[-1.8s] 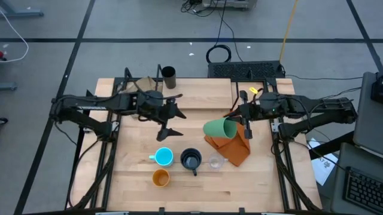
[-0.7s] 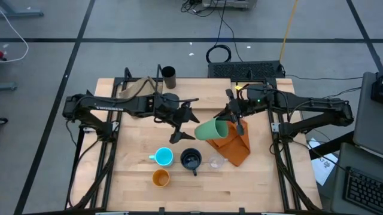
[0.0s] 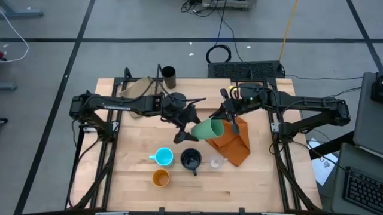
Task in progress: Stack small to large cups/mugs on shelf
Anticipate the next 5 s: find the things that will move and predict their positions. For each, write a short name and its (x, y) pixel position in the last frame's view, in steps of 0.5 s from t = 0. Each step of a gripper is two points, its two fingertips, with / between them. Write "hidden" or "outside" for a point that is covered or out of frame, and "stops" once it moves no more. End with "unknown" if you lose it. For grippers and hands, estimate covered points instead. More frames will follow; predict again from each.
green plastic cup: (208, 129) (207, 128) (207, 127) (207, 126) (209, 122) (212, 109) (210, 95) (206, 87) (201, 82) (198, 80) (197, 80)
robot's left gripper: (203, 126)/(198, 141) (207, 128)/(202, 142) (207, 128)/(203, 140) (207, 127)/(203, 139) (207, 126)/(203, 137) (212, 107)/(213, 121) (205, 90)/(213, 102) (201, 85)/(213, 92) (196, 82)/(208, 86) (193, 80)/(205, 82) (192, 82)/(203, 84)
robot's right gripper: (210, 117)/(210, 117) (210, 117)/(210, 117) (209, 116)/(209, 116) (211, 117)/(210, 113) (223, 108)/(222, 98) (240, 106)/(239, 96) (246, 114)/(245, 104) (251, 117)/(249, 108) (251, 124)/(248, 114) (252, 128)/(248, 118) (253, 128)/(249, 118)

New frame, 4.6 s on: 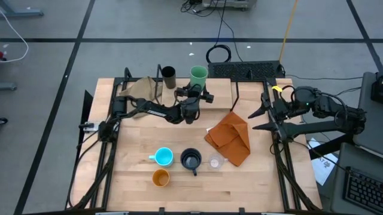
green plastic cup: (198, 79) (197, 80) (196, 80) (194, 80) (193, 81) (194, 81) (195, 85) stops
robot's left gripper: (193, 80)/(205, 82) (191, 84)/(202, 86) (190, 81)/(201, 83) (190, 79)/(201, 81) (188, 80)/(199, 81) (190, 80)/(201, 82) (189, 85)/(200, 87) stops

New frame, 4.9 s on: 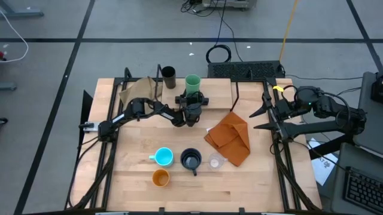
robot's left gripper: (188, 88)/(198, 89) (189, 88)/(200, 89) (189, 88)/(201, 89) (190, 89)/(202, 91) (190, 87)/(202, 89) (193, 88)/(205, 90) (193, 88)/(205, 90) (192, 88)/(206, 91) (191, 85)/(205, 88) stops

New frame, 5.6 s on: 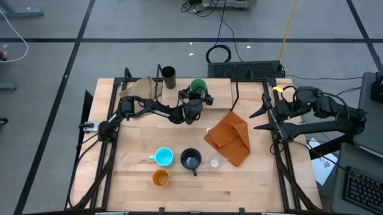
green plastic cup: (198, 89) (198, 89) (200, 90) (199, 89) (195, 85) (193, 84) stops
robot's left gripper: (193, 83)/(207, 87) (193, 84)/(207, 87) (196, 84)/(210, 88) (193, 82)/(208, 85) (189, 78)/(203, 81) stops

